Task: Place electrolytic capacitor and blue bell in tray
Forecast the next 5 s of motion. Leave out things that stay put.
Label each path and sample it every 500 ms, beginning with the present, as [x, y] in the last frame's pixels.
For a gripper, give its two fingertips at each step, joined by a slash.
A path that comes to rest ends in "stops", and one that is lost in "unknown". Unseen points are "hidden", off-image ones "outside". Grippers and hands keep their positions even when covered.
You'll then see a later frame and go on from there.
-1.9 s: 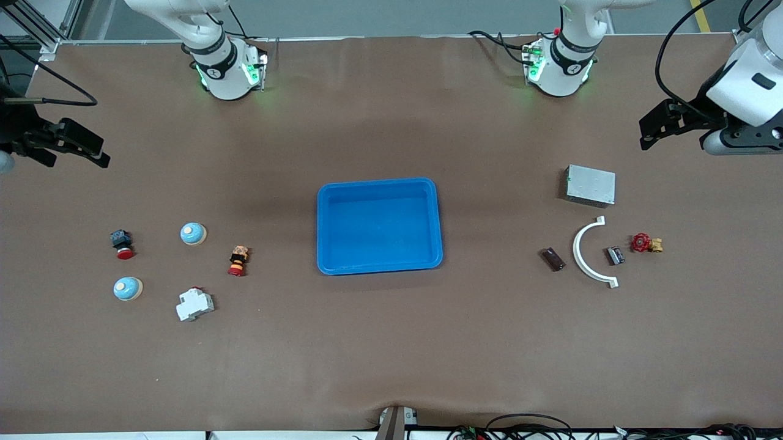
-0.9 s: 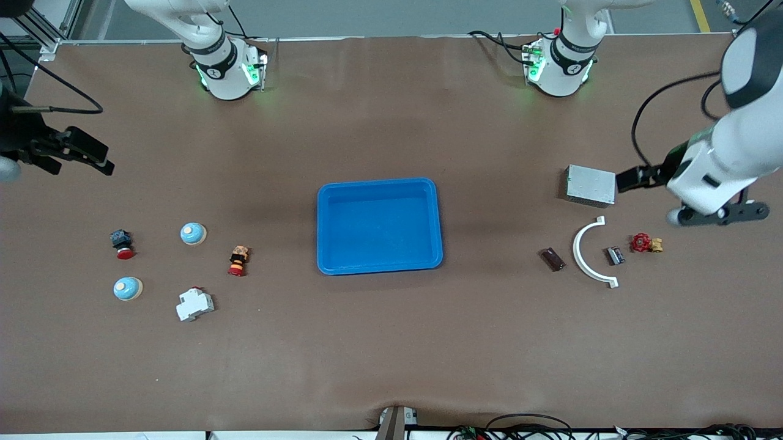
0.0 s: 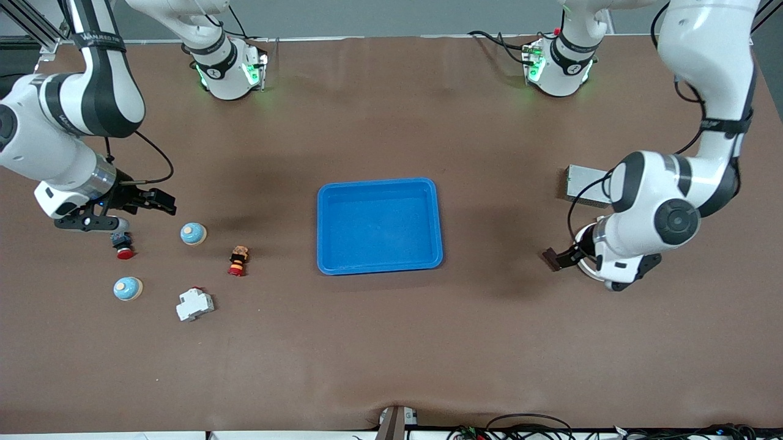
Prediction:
blue bell: [193, 233] [193, 233] [193, 233] [193, 233] [193, 233] [193, 233] [193, 233] [193, 233] [206, 225] [253, 211] [293, 204]
dark brown electrolytic capacitor: [553, 259] [553, 259] [553, 259] [549, 264] hidden hidden hidden [416, 215] stops
robot's left gripper: [560, 258]/[587, 239] [542, 272]/[564, 252] [544, 269]/[559, 256] [544, 271]/[552, 264] [490, 257]/[499, 251] [427, 234]/[435, 228] [411, 219]/[417, 212] [414, 243]/[430, 220] [491, 272]/[507, 242] [560, 279]/[581, 253] [600, 272]/[626, 251]
robot's right gripper: [137, 210]/[173, 211] [149, 211]/[183, 212] [156, 223]/[188, 223] [161, 229]/[192, 230] [167, 231]/[197, 232] [172, 233]/[202, 234] [176, 233]/[204, 234] [181, 234]/[201, 235] [191, 226]/[212, 228] [243, 208]/[264, 213] [282, 198]/[302, 205]

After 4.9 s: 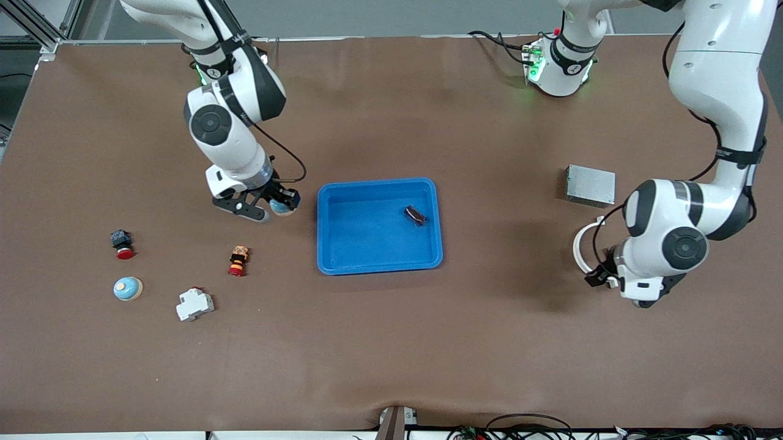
blue bell: [283, 204] [322, 203] [341, 207] [346, 210] [351, 213] [356, 214] stops
black capacitor with grey stripe: [614, 255] [614, 255] [614, 255] [606, 254] [599, 253] [551, 253] [483, 253] [425, 252] [409, 248] stops
robot's left gripper: [592, 275]/[617, 253] [602, 259]/[622, 246] [607, 256]/[627, 244] [608, 257]/[619, 251] [605, 252]/[616, 246] [555, 254]/[567, 248] [474, 248]/[483, 240] [421, 253]/[428, 244] [403, 250]/[408, 240] [401, 265]/[414, 240] [470, 289]/[492, 260]
robot's right gripper: [272, 200]/[292, 207] [312, 199]/[332, 207] [330, 202]/[349, 211] [338, 206]/[356, 215] [342, 208]/[360, 218] [348, 207]/[365, 216] [349, 201]/[374, 215] [334, 203]/[363, 217] [246, 223]/[283, 230] [156, 249]/[194, 246] [104, 271]/[141, 259]

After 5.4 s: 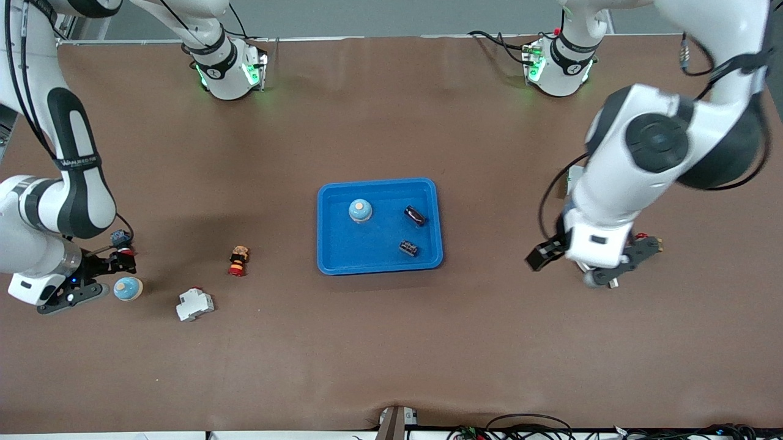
blue bell: [127, 288] [127, 288] [127, 288] [127, 288] [127, 288] [127, 288] [126, 289] [130, 284] [135, 276] [177, 264] [244, 255]
robot's left gripper: [538, 266]/[574, 245] [625, 232]/[673, 219] [648, 171]/[699, 162] [649, 152]/[700, 144] [649, 152]/[700, 144] [652, 153]/[703, 144] [650, 154]/[701, 146] [648, 156]/[699, 148] [648, 156]/[698, 148] [646, 161]/[697, 153] [645, 163]/[695, 156]
robot's right gripper: [96, 284]/[132, 271] [102, 287]/[135, 274] [106, 289]/[139, 276] [107, 292]/[140, 279] [107, 294]/[140, 281] [107, 294]/[140, 282] [113, 293]/[137, 283] [112, 296]/[134, 287] [110, 284]/[133, 278] [166, 260]/[190, 262] [234, 250]/[258, 257]

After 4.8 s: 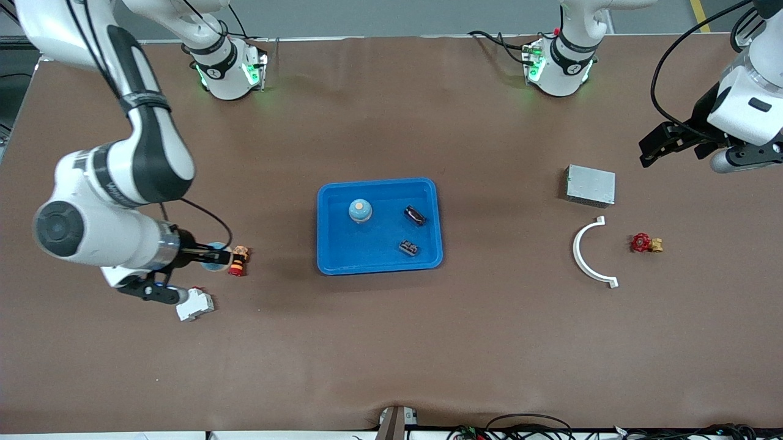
blue bell: [215, 257] [285, 252] [318, 245] [341, 243] [352, 244] [358, 245] stops
robot's left gripper: [645, 163]/[695, 155] [646, 163]/[696, 156] [652, 164]/[702, 155] [653, 164]/[702, 155] [653, 164]/[702, 155] [653, 163]/[703, 155] [654, 161]/[704, 152] [654, 158]/[705, 150] [658, 159]/[709, 151] stops
robot's right gripper: [205, 253]/[229, 258] [277, 244]/[299, 253] [307, 234]/[328, 244] [333, 237]/[352, 247] [342, 236]/[361, 246] [352, 239]/[369, 249] [342, 237]/[369, 253] [276, 234]/[314, 245] [131, 237]/[176, 238] [52, 220]/[100, 223] [52, 195]/[100, 197]

